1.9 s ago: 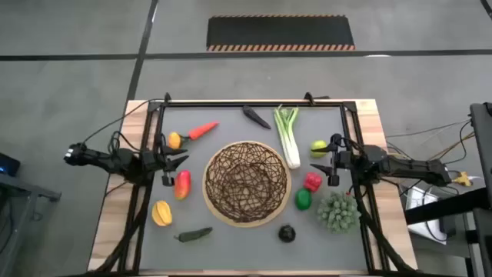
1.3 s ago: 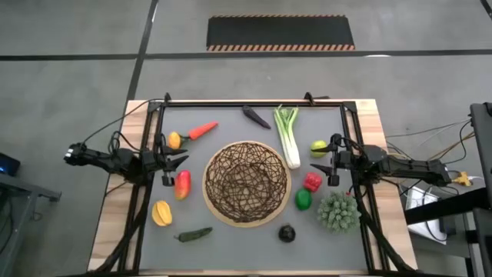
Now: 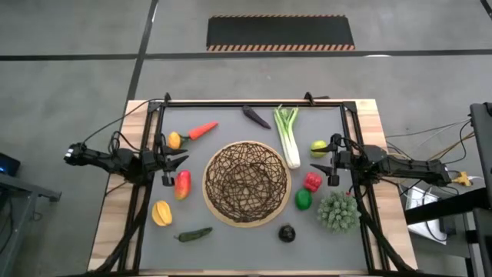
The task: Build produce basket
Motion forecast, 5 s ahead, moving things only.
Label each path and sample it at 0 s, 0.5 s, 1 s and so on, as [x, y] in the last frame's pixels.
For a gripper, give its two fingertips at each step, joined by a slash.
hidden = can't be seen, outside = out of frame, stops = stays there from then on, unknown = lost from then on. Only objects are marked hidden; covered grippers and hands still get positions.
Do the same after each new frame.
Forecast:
robot's left gripper: [189, 153]/[190, 156] [189, 153]/[190, 156] [188, 151]/[188, 154] [177, 138]/[178, 141] [162, 128]/[164, 131] stops
robot's right gripper: [308, 166]/[308, 154] [308, 164]/[308, 155] [311, 159]/[310, 150] [312, 148]/[313, 141] [313, 140]/[315, 133] [302, 125]/[307, 118] [292, 118]/[300, 114] [288, 112]/[302, 107] [283, 124]/[297, 119] [283, 130]/[296, 125] [279, 133]/[291, 129]

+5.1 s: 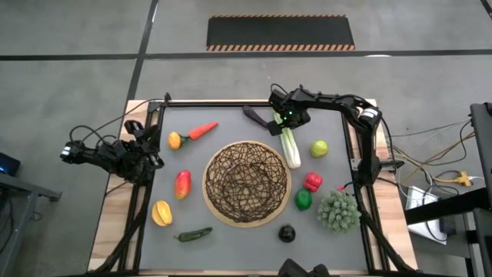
celery bunch: [288, 136] [288, 136] [288, 137] [291, 132] [292, 113] [283, 104] [269, 106] [258, 117] [248, 129] [243, 135] [239, 140]
robot's right gripper: [279, 133]/[291, 129] [282, 134]/[289, 131] [284, 132]/[286, 131] [285, 127]/[285, 127] [291, 106]/[291, 106] [283, 95]/[283, 95] [267, 110]/[267, 109] [253, 126]/[254, 126] [245, 133]/[245, 133] [243, 140]/[244, 137] [244, 145]/[247, 138]

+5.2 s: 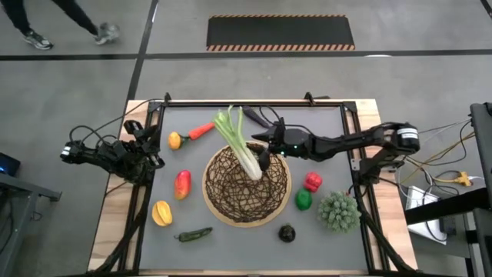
robot's left gripper: [162, 128]/[165, 131] [165, 123]/[168, 126] [181, 132]/[183, 134] [190, 133]/[192, 134] [192, 128]/[195, 130] [197, 131]/[197, 131] [189, 133]/[189, 133] [191, 129]/[192, 132] [195, 122]/[200, 130] [196, 127]/[200, 135] [192, 125]/[193, 128]
robot's right gripper: [248, 144]/[252, 137] [269, 170]/[271, 161] [281, 185]/[280, 175] [289, 182]/[288, 172] stops

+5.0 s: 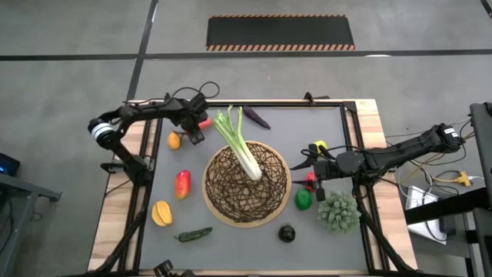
orange carrot: [195, 127] [192, 113] [191, 99] [224, 150] [228, 169] [233, 171] [233, 173] [233, 176] stops
small yellow-orange lemon: [174, 141] [167, 142] stops
robot's left gripper: [192, 125]/[193, 128] [186, 106]/[188, 109] [189, 101]/[192, 105] [219, 152]/[220, 156] [221, 166]/[220, 171] [229, 164]/[227, 169] [230, 163]/[227, 169] [229, 161]/[226, 169] [233, 163]/[232, 172] [223, 182]/[225, 191] [206, 197]/[212, 204]

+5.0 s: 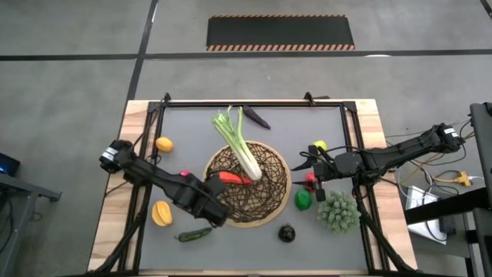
red-yellow mango: [182, 185] [182, 185] [182, 185] [182, 185] [182, 185] [183, 184] [181, 180] [192, 158] [210, 157] [229, 162] [246, 166]
robot's left gripper: [206, 197]/[212, 204] [184, 184]/[191, 190] [183, 188]/[192, 192] [174, 186]/[186, 191] [175, 185]/[187, 190] [176, 186]/[185, 190] [176, 186]/[182, 188] [188, 161]/[194, 166] [222, 161]/[226, 169] [235, 172]/[238, 182] [241, 166]/[244, 175]
robot's right gripper: [292, 182]/[291, 172] [292, 182]/[291, 172] [292, 183]/[291, 173] [293, 183]/[291, 173] [293, 183]/[291, 173] [293, 183]/[291, 173] [293, 183]/[291, 173] [292, 182]/[291, 172] [282, 182]/[280, 169] [271, 182]/[270, 163] [263, 180]/[264, 160]

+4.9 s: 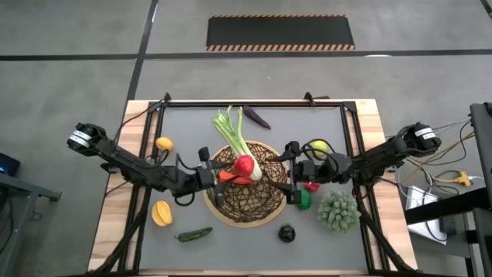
red-yellow mango: [244, 166] [254, 166] [254, 165] [254, 165] [260, 161] [256, 160] [243, 159] [233, 159] [232, 162] [233, 168] [233, 172]
robot's left gripper: [238, 165]/[241, 173] [248, 164]/[251, 173] [248, 164]/[251, 173] [244, 159]/[249, 174] [232, 152]/[238, 168] [227, 147]/[234, 163] [216, 142]/[224, 157] [208, 139]/[217, 154] stops
robot's right gripper: [266, 180]/[266, 161] [256, 174]/[259, 157] [255, 171]/[257, 159] [256, 169]/[257, 158] [260, 162]/[264, 154] [258, 160]/[263, 152] [240, 161]/[246, 155] [231, 161]/[237, 154] [229, 162]/[238, 155] [228, 164]/[238, 154] [237, 163]/[246, 152]

